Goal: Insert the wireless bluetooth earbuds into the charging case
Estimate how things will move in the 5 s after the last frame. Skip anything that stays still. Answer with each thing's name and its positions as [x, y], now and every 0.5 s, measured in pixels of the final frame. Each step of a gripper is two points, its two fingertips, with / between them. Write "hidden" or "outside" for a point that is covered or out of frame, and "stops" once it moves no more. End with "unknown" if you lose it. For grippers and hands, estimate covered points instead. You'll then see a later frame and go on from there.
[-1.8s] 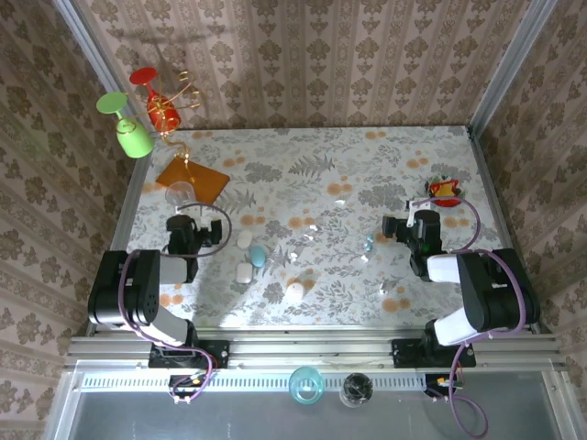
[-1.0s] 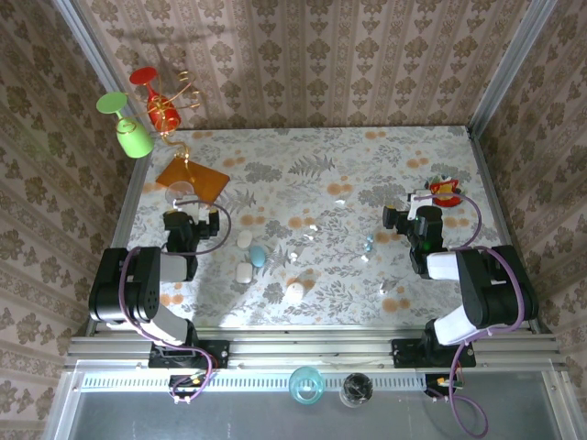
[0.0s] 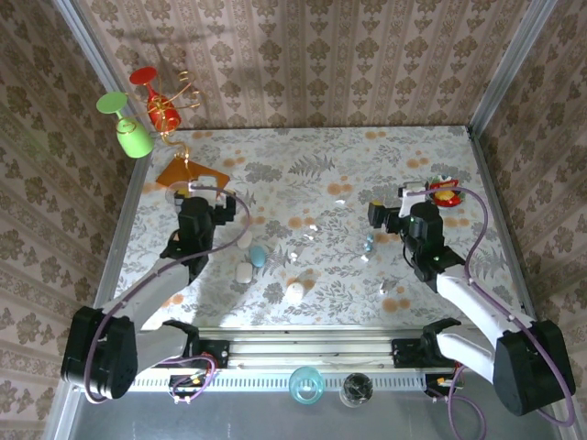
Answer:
blue charging case: [257, 256] [257, 256] [257, 256] hidden hidden hidden hidden [299, 231] [305, 235] [310, 236] [313, 221]
robot's left gripper: [189, 190]/[225, 192] [221, 217]/[255, 217] [219, 238]/[252, 235] [243, 251]/[268, 246] [252, 260]/[268, 255] [263, 247]/[275, 248] [284, 226]/[292, 234] [301, 233]/[305, 243] [311, 239]/[313, 250] [311, 237]/[314, 253] [296, 222]/[311, 247]
robot's right gripper: [376, 201]/[409, 199] [325, 251]/[352, 235] [305, 282]/[324, 258] [297, 277]/[315, 251] [298, 276]/[315, 250] [312, 258]/[335, 238] [343, 234]/[368, 238] [327, 230]/[341, 242] [311, 237]/[320, 245] [312, 238]/[315, 241] [323, 219]/[325, 222]

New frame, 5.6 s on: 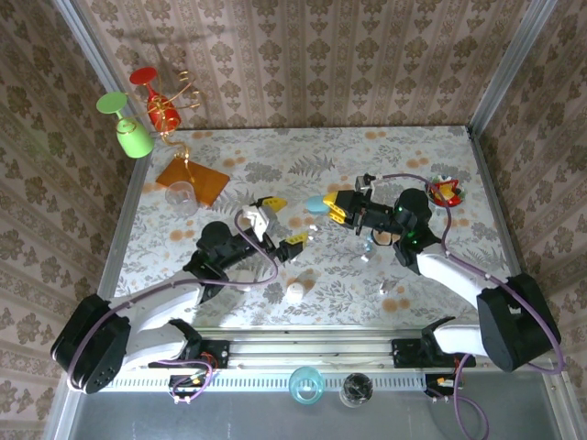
blue charging case: [317, 204] [309, 205] [308, 205] [308, 204] [309, 204] [309, 204] [309, 204] [310, 204] [309, 206] [308, 211] [307, 216]
robot's left gripper: [287, 203]/[306, 232] [299, 198]/[311, 222] [307, 199]/[314, 220] [310, 201]/[315, 218] [311, 202]/[316, 217] [312, 201]/[317, 216] [314, 202]/[318, 216] [315, 204]/[318, 214] [316, 205]/[319, 215] [313, 212]/[316, 223] [311, 217]/[314, 227]
robot's right gripper: [325, 200]/[324, 204] [316, 199]/[314, 204] [315, 200]/[313, 204] [315, 201]/[313, 205] [315, 201]/[313, 205] [316, 200]/[314, 204] [316, 200]/[314, 204] [316, 201]/[314, 205] [321, 197]/[317, 209] [345, 194]/[349, 204] [323, 231]/[340, 205]

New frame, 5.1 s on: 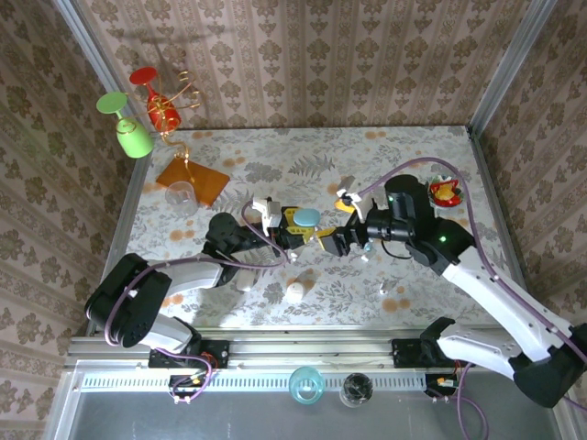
blue charging case: [306, 217] [306, 218] [306, 219] [306, 219] [306, 218] [302, 216] [298, 213] [294, 211] stops
blue earbud: [368, 247] [368, 247] [368, 247] [368, 247] [368, 247] [368, 247] [368, 247] [368, 247] hidden hidden [357, 239]
robot's left gripper: [311, 217]/[313, 227] [311, 218]/[313, 229] [311, 219]/[313, 230] [309, 218]/[312, 228] [310, 221]/[312, 232] [309, 218]/[311, 229] [305, 217]/[308, 228] [300, 212]/[303, 223] [299, 213]/[303, 223] stops
robot's right gripper: [318, 233]/[335, 205] [312, 222]/[333, 196] [309, 228]/[328, 199] [309, 216]/[332, 191] [321, 203]/[348, 182] [359, 211]/[389, 209] [362, 230]/[387, 237] [363, 236]/[377, 241] [357, 241]/[368, 247] [342, 243]/[353, 248] [346, 221]/[361, 224]

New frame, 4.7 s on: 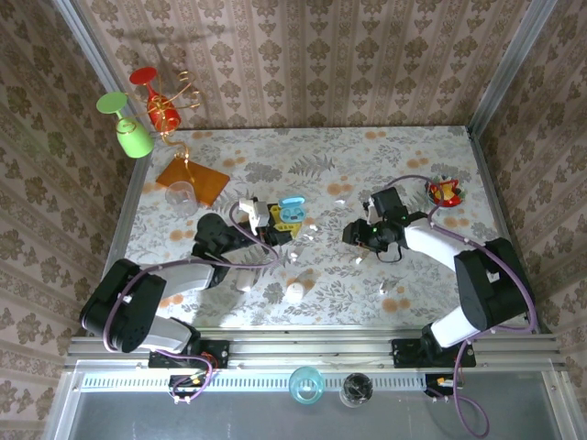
blue earbud: hidden [357, 239] [357, 240] [353, 252] [353, 254] [353, 254] [352, 258] [350, 264] [349, 266] [349, 266] hidden
robot's right gripper: [345, 238]/[358, 243] [344, 223]/[359, 225] [344, 234]/[359, 236] [342, 246]/[355, 249] [346, 238]/[360, 240] [342, 244]/[353, 246] [343, 251]/[352, 253] [345, 258]/[352, 259] [344, 261]/[350, 263] [345, 260]/[349, 261] [354, 240]/[360, 240]

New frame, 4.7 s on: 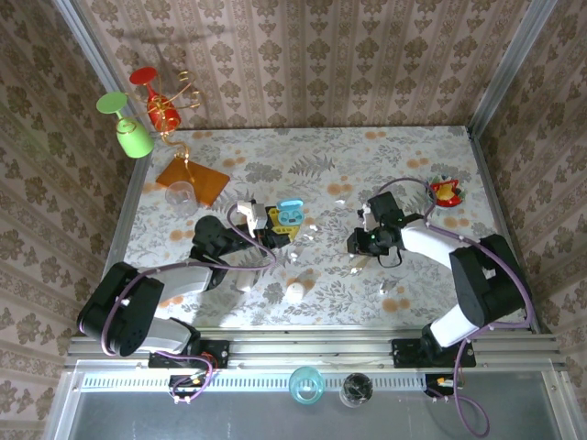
blue earbud: [351, 255] hidden hidden hidden [303, 214] [299, 214] [294, 216] stops
robot's right gripper: [349, 249]/[354, 249] [352, 230]/[358, 230] [358, 229]/[364, 229] [343, 216]/[348, 215] [316, 209]/[320, 207] [298, 213]/[302, 210] [296, 215]/[300, 212] [325, 206]/[340, 201] [370, 227]/[386, 236] [366, 236]/[378, 243] [364, 232]/[375, 237]

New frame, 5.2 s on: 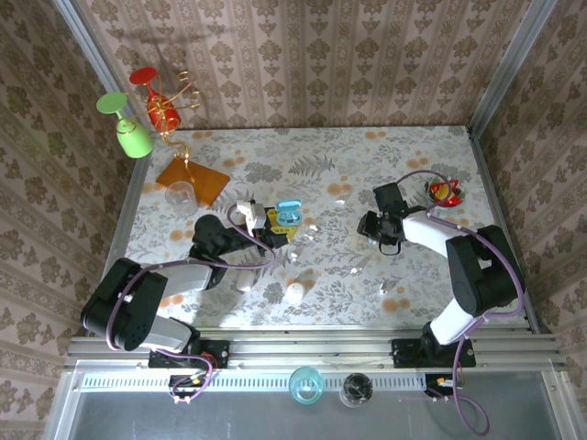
blue charging case: [288, 214] [272, 213] [258, 209] [257, 209] [259, 208] [265, 207] [283, 202] [301, 198] stops
blue earbud: [292, 217] [276, 216] [263, 213] [262, 213] [264, 212] [270, 210] [287, 204] [305, 201] hidden hidden hidden
robot's left gripper: [293, 216]/[296, 226] [276, 215]/[281, 224] [263, 212]/[268, 220] [262, 211]/[267, 220] [262, 211]/[267, 220] [269, 209]/[274, 218] [286, 204]/[290, 213] [304, 199]/[308, 209] stops
robot's right gripper: [363, 229]/[374, 234] [365, 228]/[378, 227] [365, 234]/[374, 230] [367, 239]/[375, 236] [369, 239]/[374, 237] [359, 230]/[365, 229] [337, 209]/[342, 209] [318, 198]/[322, 199] [301, 195]/[306, 196] [297, 198]/[302, 198] [296, 198]/[303, 198]

